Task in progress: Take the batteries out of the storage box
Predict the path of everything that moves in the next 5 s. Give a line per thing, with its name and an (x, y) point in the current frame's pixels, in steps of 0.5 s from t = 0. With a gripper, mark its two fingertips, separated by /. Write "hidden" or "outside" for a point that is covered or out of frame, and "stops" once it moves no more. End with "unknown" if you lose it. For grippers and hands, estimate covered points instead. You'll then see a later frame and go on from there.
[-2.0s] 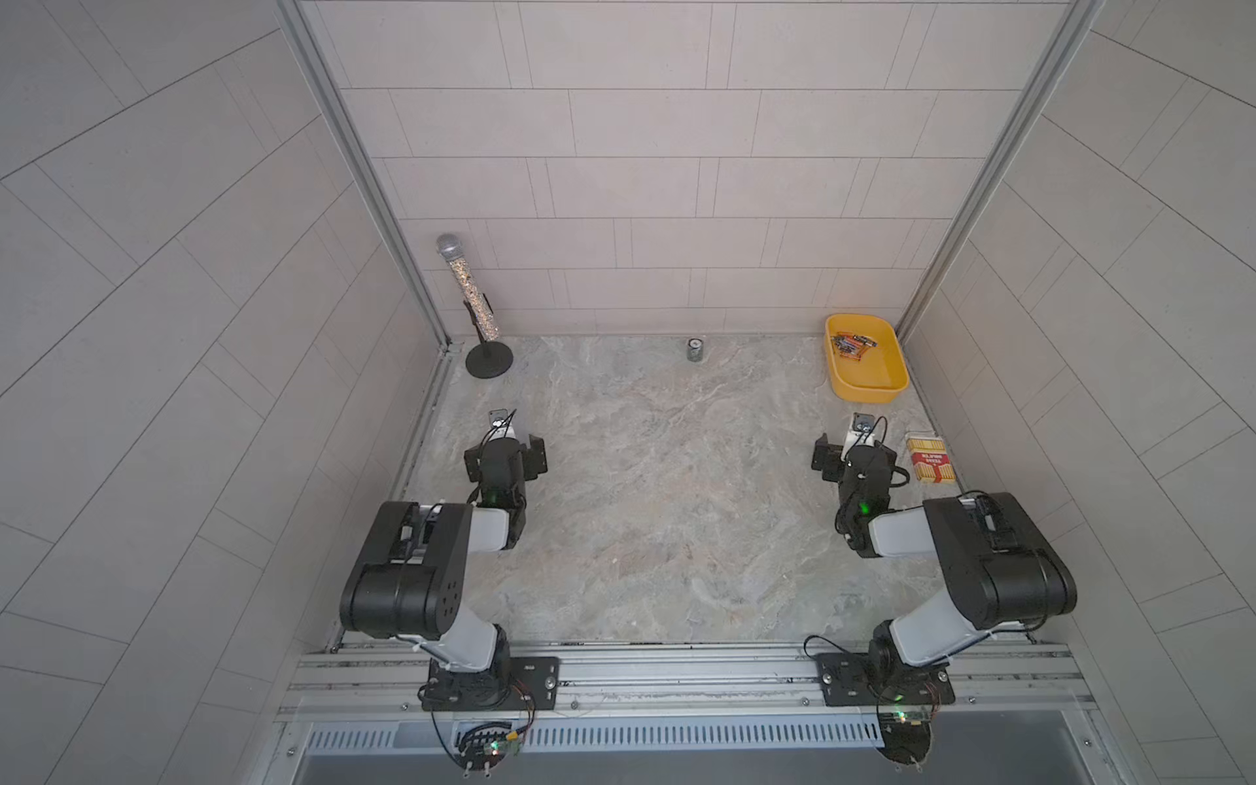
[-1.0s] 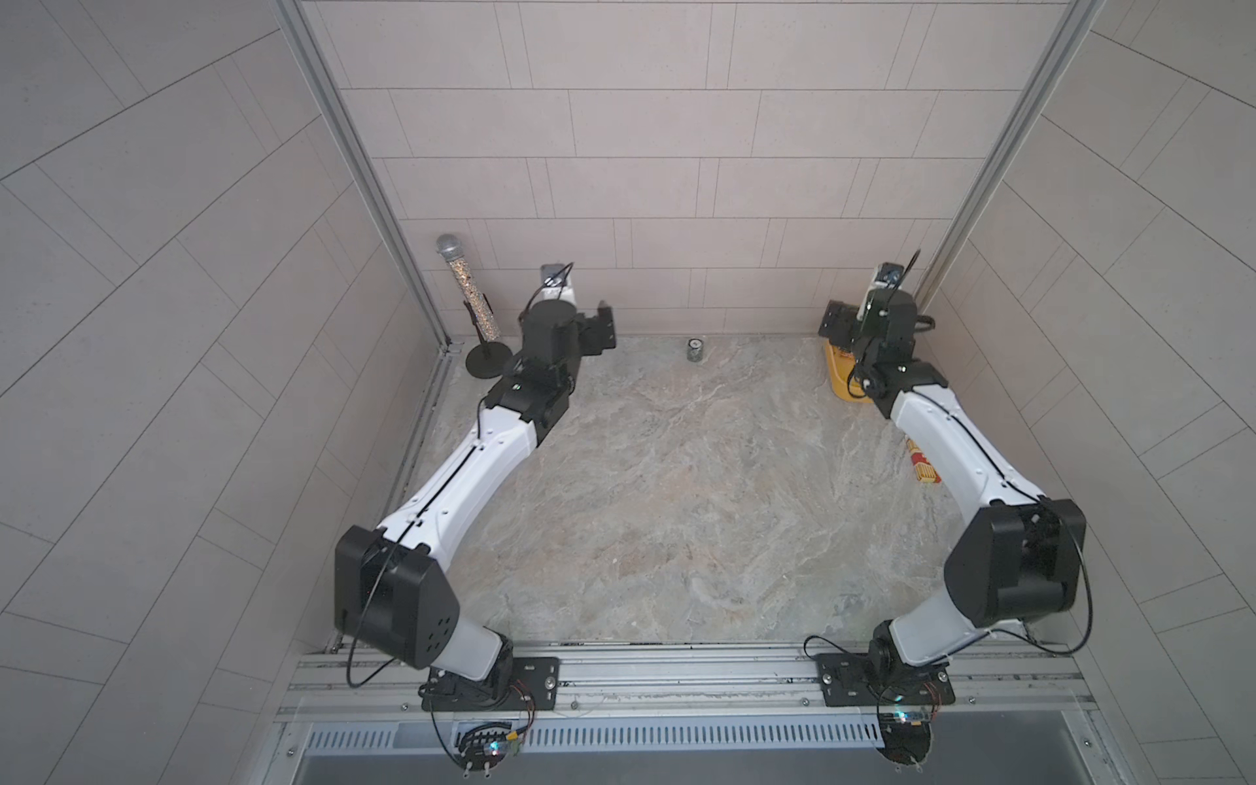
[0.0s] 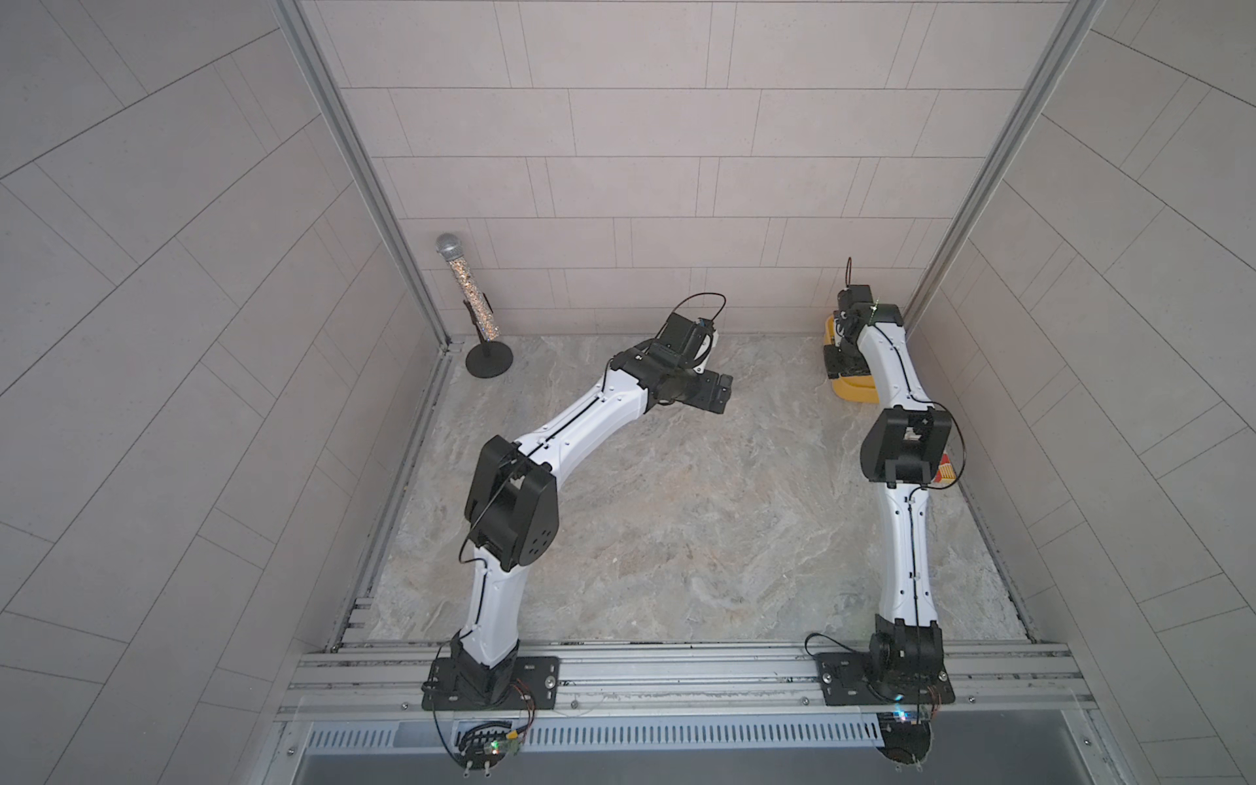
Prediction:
yellow storage box: (866, 359) (866, 366) (832, 395) (775, 453) (738, 475) (712, 475) stops
left gripper: (691, 398)/(710, 404) (679, 398)/(699, 404) (634, 419)/(654, 425) (551, 477)/(571, 483) (542, 473)/(561, 479) (538, 471)/(557, 477) (536, 471)/(555, 477) (544, 469)/(563, 476) (585, 459)/(603, 469) (591, 479)/(606, 491) (589, 479)/(605, 491)
right gripper: (826, 367)/(840, 367) (823, 374)/(834, 373) (789, 403)/(798, 399) (729, 468)/(739, 464) (689, 489)/(699, 485) (667, 504)/(677, 500) (665, 504)/(676, 500) (672, 490)/(689, 483) (716, 420)/(730, 414) (683, 445)/(695, 440) (683, 453)/(695, 447)

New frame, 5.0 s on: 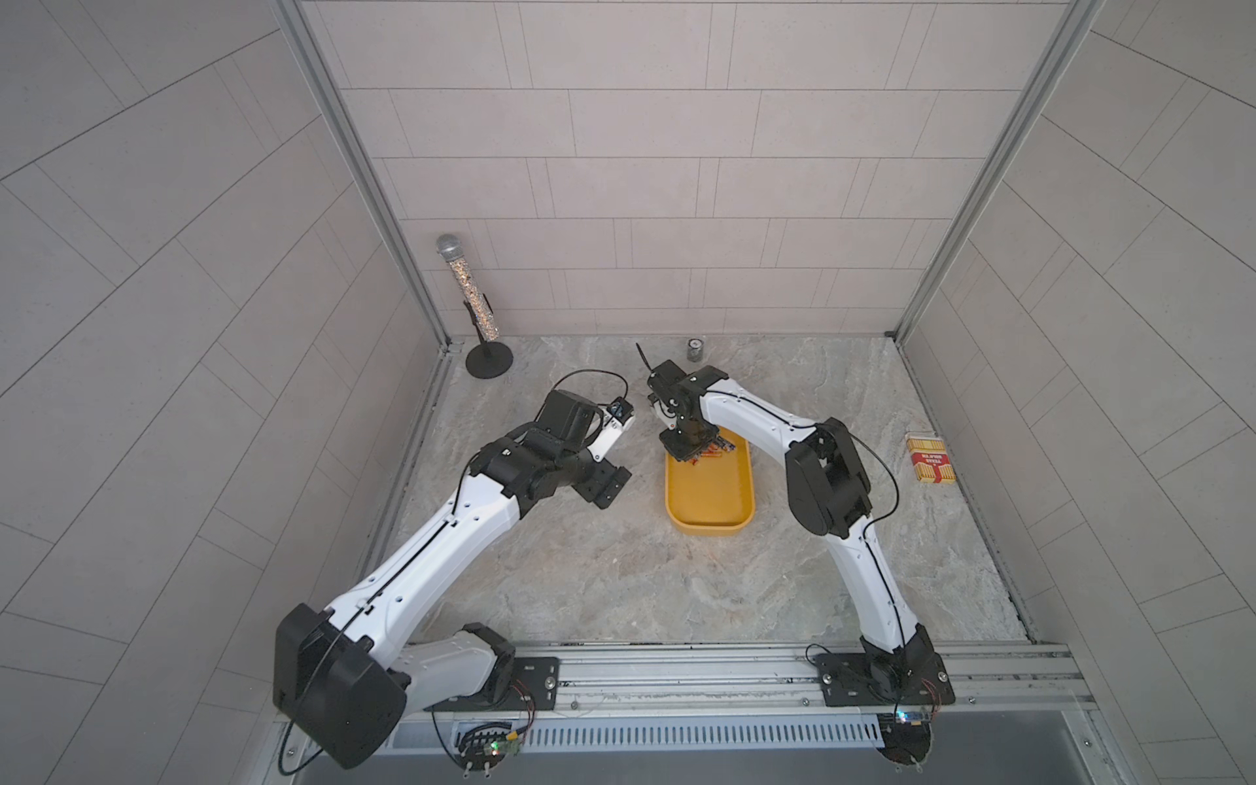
red battery: (693, 453) hidden hidden hidden (776, 467) (762, 462) stops
right gripper: (683, 453)/(695, 447) (685, 455)/(693, 451) (712, 435)/(720, 432) (765, 433)/(772, 432) (772, 465)/(779, 465) (757, 461)/(766, 461) (757, 461)/(769, 461) (745, 449)/(757, 447) (713, 445)/(725, 439) (707, 456)/(718, 451) (708, 458)/(716, 454)

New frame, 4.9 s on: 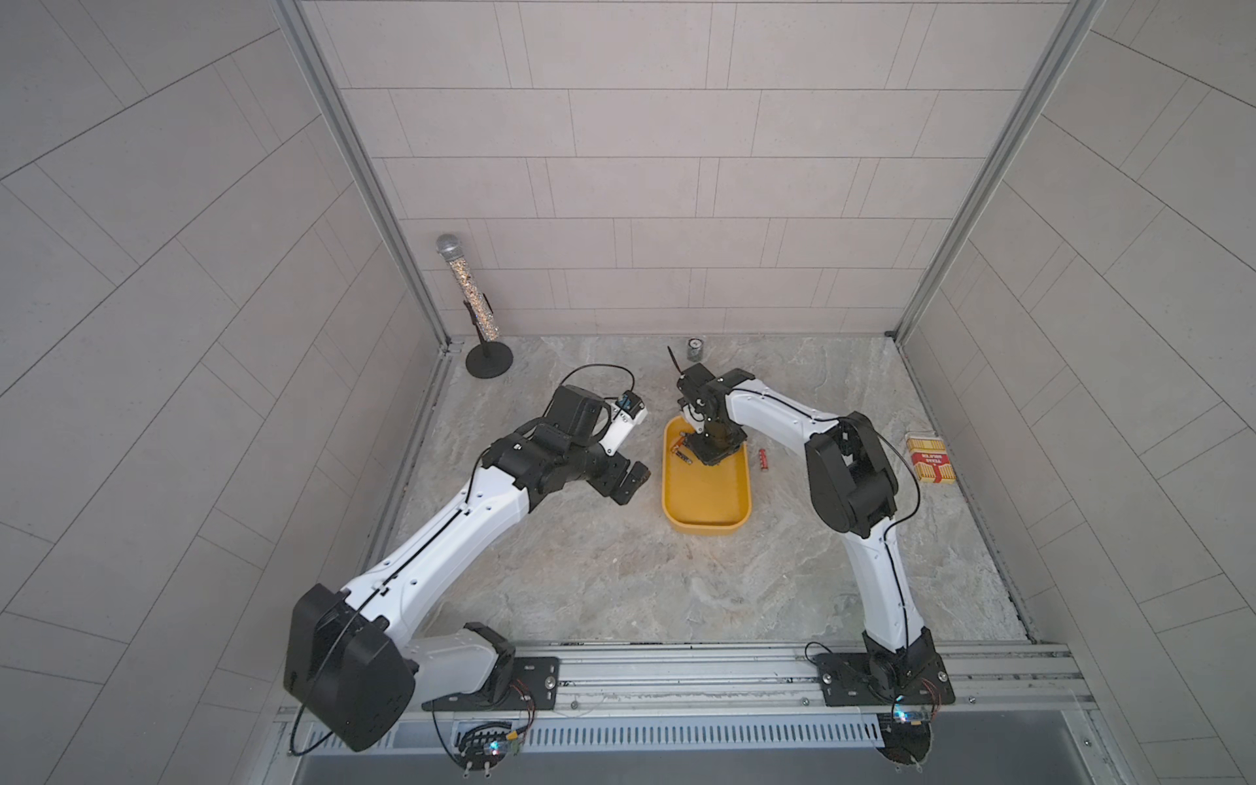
left gripper: (608, 475)/(624, 487) (607, 477)/(622, 488) (613, 480)/(629, 491) (622, 490)/(637, 503) (624, 495)/(638, 508) (623, 493)/(636, 507) (630, 469)/(646, 479) (674, 441)/(692, 448) (683, 449)/(699, 455) (679, 452)/(694, 458) (675, 455)/(689, 461)
right gripper: (709, 457)/(716, 453) (707, 459)/(715, 455) (735, 436)/(743, 433) (772, 442)/(780, 440) (783, 459)/(791, 457) (782, 461)/(792, 459) (789, 443)/(802, 443) (800, 451)/(814, 451) stops

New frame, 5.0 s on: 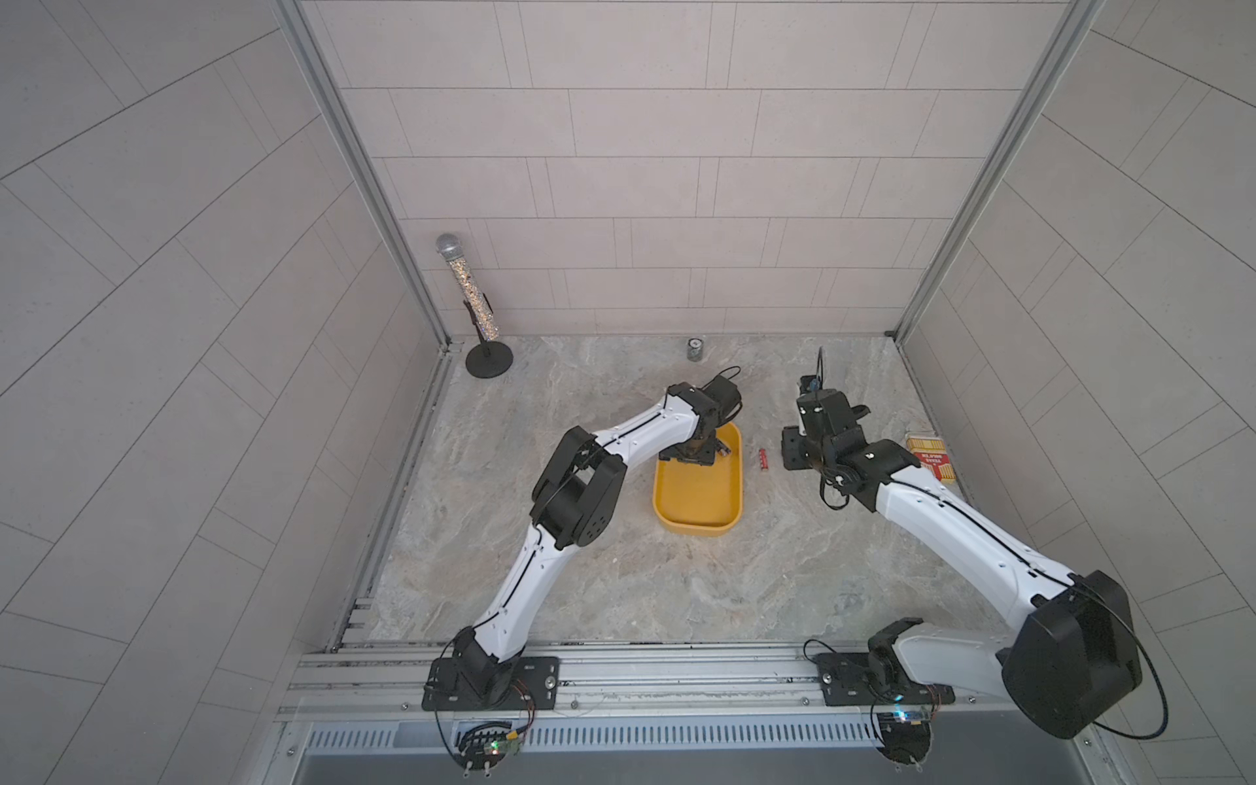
black battery: hidden hidden hidden hidden hidden (697, 467) (697, 467) hidden (691, 465) hidden (606, 436)
left gripper: (675, 455)/(689, 461) (680, 455)/(689, 460) (679, 455)/(687, 458) (675, 443)/(683, 447) (654, 438)/(665, 442) (667, 446)/(678, 453) (701, 461)/(710, 473) (695, 463)/(700, 471) (692, 460)/(696, 468) (666, 437)/(671, 442) (621, 428)/(628, 431)
right gripper: (801, 459)/(814, 459) (799, 459)/(813, 459) (798, 459)/(812, 459) (793, 459)/(807, 458) (775, 455)/(788, 453) (770, 453)/(783, 449) (781, 451)/(794, 449) (786, 450)/(800, 448) stops

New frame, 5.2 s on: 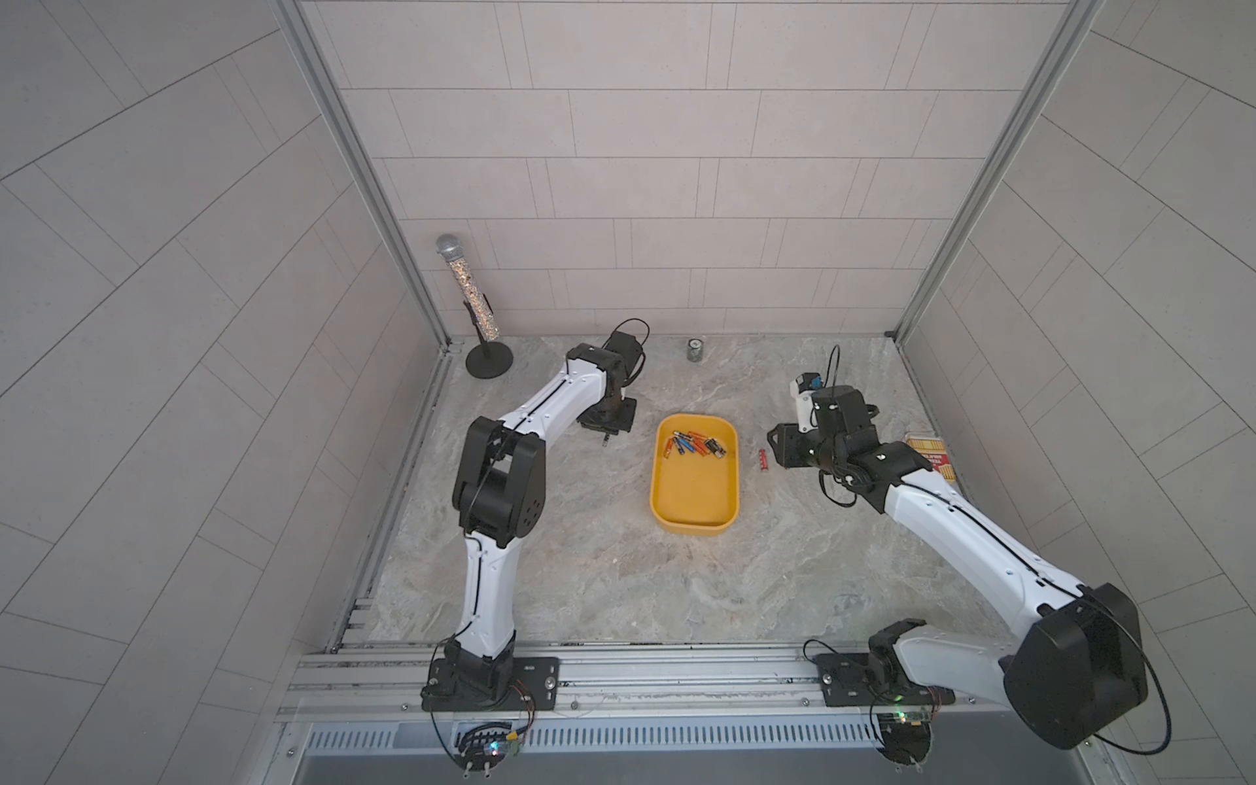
left gripper: (605, 432)/(612, 434) (614, 447)/(622, 449) (616, 449)/(628, 449) (619, 442)/(633, 443) (658, 419)/(670, 423) (673, 423)/(685, 426) (676, 437)/(688, 441) (675, 441)/(687, 445) stops
right gripper: (789, 455)/(803, 453) (787, 457)/(801, 455) (787, 457)/(801, 455) (788, 456)/(802, 454) (796, 465)/(810, 463) (799, 476)/(813, 475) (799, 487)/(813, 485) stops

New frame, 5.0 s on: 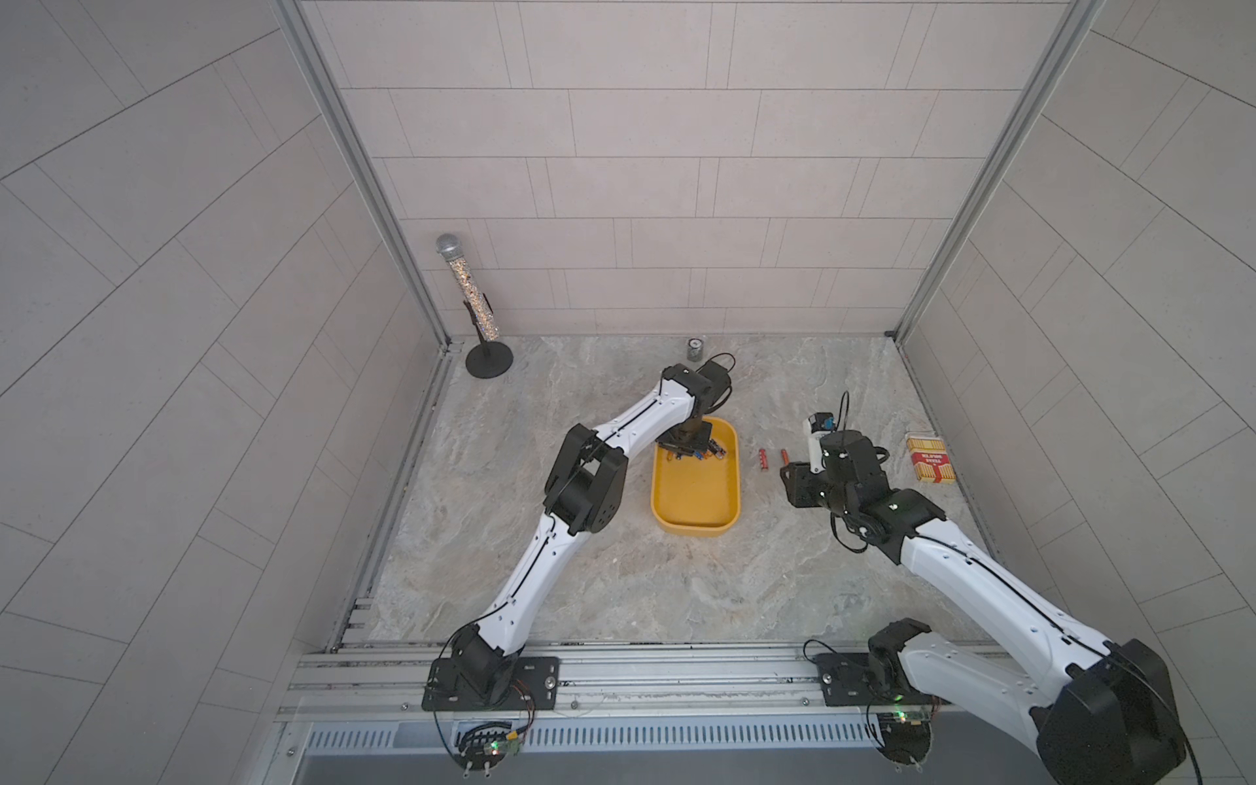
left gripper: (677, 449)/(685, 449) (626, 420)/(634, 420) (587, 449)/(595, 449) (596, 451)/(605, 452) (595, 451)/(606, 453) (615, 426)/(629, 429) (654, 424)/(666, 429) (685, 445)/(697, 451) stops
right gripper: (803, 493)/(816, 491) (788, 489)/(802, 487) (756, 491)/(767, 485) (756, 490)/(768, 484) (757, 489)/(769, 483) (768, 483)/(781, 478) (776, 479)/(789, 476) (780, 479)/(794, 477) stops

